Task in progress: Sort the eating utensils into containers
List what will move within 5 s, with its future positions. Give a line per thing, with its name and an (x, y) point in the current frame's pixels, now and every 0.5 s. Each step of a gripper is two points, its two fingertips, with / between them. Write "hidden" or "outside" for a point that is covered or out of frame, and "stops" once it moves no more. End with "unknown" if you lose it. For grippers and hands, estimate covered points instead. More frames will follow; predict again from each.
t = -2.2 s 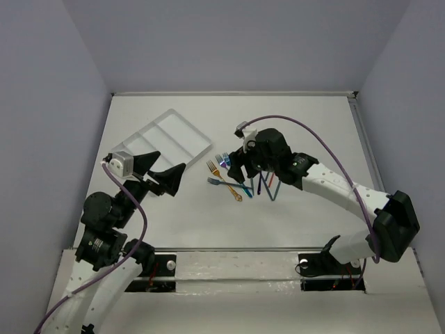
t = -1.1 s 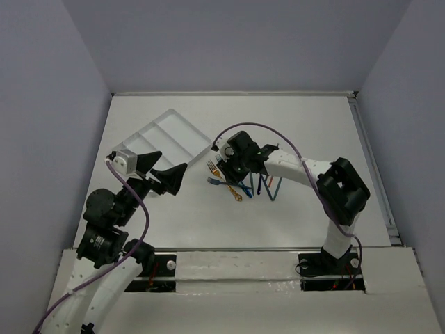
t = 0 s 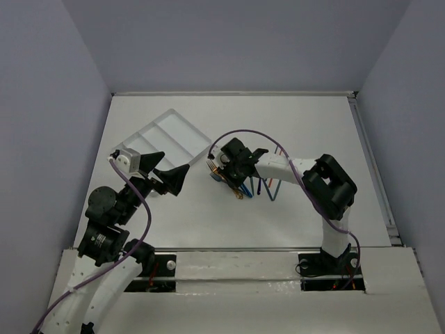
slate blue plastic fork: (227, 183) (220, 180) (188, 165) (154, 150) (152, 155) (157, 164) stops
gold fork: (225, 180) (225, 180) (225, 180) (225, 180) (225, 180) (225, 180) (225, 180) (224, 179) (223, 178) (222, 178) (207, 168)
left gripper: (165, 152)/(190, 165) (165, 152)/(190, 165) (164, 152)/(189, 165) (164, 152)/(189, 165) (163, 152)/(188, 165) (160, 152)/(186, 163) (152, 150)/(179, 156) (151, 150)/(177, 154) (152, 150)/(178, 155) stops
right gripper: (229, 186)/(228, 182) (225, 184)/(224, 181) (194, 172)/(193, 168) (161, 160)/(159, 155) (157, 164)/(155, 159) (172, 169)/(167, 162) (212, 178)/(204, 167) (227, 187)/(223, 178) (227, 187)/(225, 180) (226, 185)/(223, 179) (211, 173)/(208, 168)

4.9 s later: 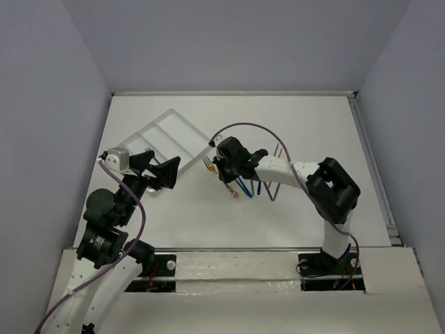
gold fork: (220, 177) (175, 150) (147, 153) (147, 165) stops
iridescent purple fork: (232, 175) (232, 175) (232, 175) (232, 175) (232, 175) (232, 175) (232, 175) (231, 173) (197, 161) (163, 151) (147, 148)
left gripper: (154, 151)/(181, 157) (153, 150)/(179, 157) (156, 151)/(181, 159) (165, 153)/(189, 167) (150, 150)/(177, 155) stops
right gripper: (223, 182)/(220, 177) (180, 157)/(177, 152) (154, 161)/(151, 156) (154, 165)/(150, 157) (184, 169)/(176, 161) (236, 177)/(230, 170) (234, 178)/(230, 171) (234, 178)/(231, 173) (200, 167)/(197, 162) (166, 157)/(163, 153) (152, 156)/(149, 151)

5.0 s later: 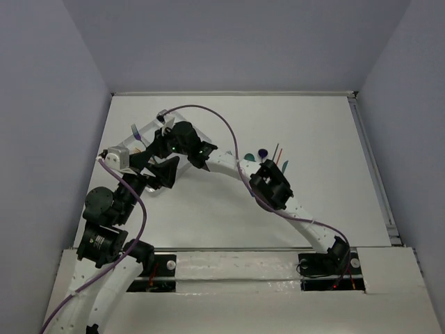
iridescent purple fork: (147, 148) (152, 163) stops
shiny blue metal fork: (239, 173) (239, 173) (239, 173) (239, 173) (230, 171) (195, 158) (162, 151) (156, 156) stops
right gripper: (152, 156)/(149, 151) (156, 163)/(152, 157) (188, 169)/(184, 163) (219, 176)/(215, 169) (233, 176)/(231, 172) (198, 164)/(196, 160) (166, 157)/(163, 152) (159, 162)/(155, 156) (166, 162)/(159, 155) (229, 178)/(222, 174) (258, 184)/(251, 182)

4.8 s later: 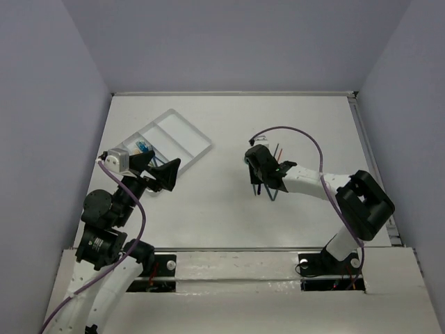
teal plastic spoon: (251, 171) (252, 171) (225, 156) (193, 150) (154, 159) hidden hidden hidden hidden hidden hidden
right gripper: (259, 185)/(252, 183) (256, 182)/(251, 181) (231, 168)/(226, 164) (201, 163)/(197, 158) (163, 172)/(160, 167) (148, 177)/(143, 171) (160, 177)/(153, 170) (195, 173)/(188, 166) (230, 174)/(223, 169) (265, 174)/(259, 172) (265, 171)/(262, 169)

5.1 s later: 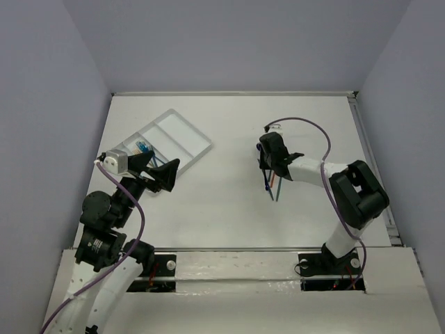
dark purple metal spoon: (263, 166) (218, 150) (145, 155) hidden hidden hidden hidden hidden hidden hidden hidden
teal plastic knife: (280, 180) (280, 180) (280, 180) (280, 180) (280, 180) (280, 180) (280, 180) (280, 180) (280, 180) (281, 181) (280, 171)
right gripper: (265, 170)/(261, 168) (221, 156)/(217, 149) (152, 163)/(149, 158) (151, 171)/(147, 165) (151, 179)/(146, 172) (167, 179)/(160, 173) (241, 168)/(234, 163) (274, 178)/(267, 174) (282, 187)/(275, 183) (282, 188)/(277, 186) (281, 181)/(277, 179)

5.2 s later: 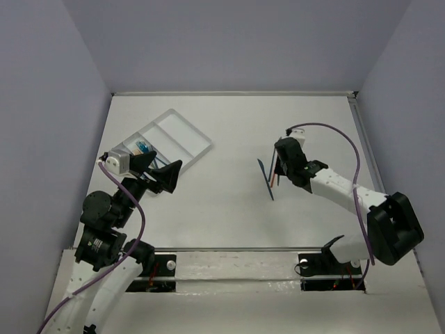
teal plastic knife: (280, 161) (197, 133) (162, 133) (166, 148) stops
dark blue plastic knife: (266, 180) (266, 180) hidden hidden (266, 180) (266, 180) (266, 180) (265, 180) (255, 175) (209, 149) (169, 138)
right gripper: (280, 175)/(277, 173) (203, 145)/(200, 139) (169, 141)/(165, 136) (181, 151)/(174, 145) (218, 157)/(211, 150) (269, 185)/(263, 183) (270, 186)/(265, 185) (268, 187)/(264, 186) (259, 184)/(254, 181) (216, 161)/(212, 156) (177, 149)/(173, 144)

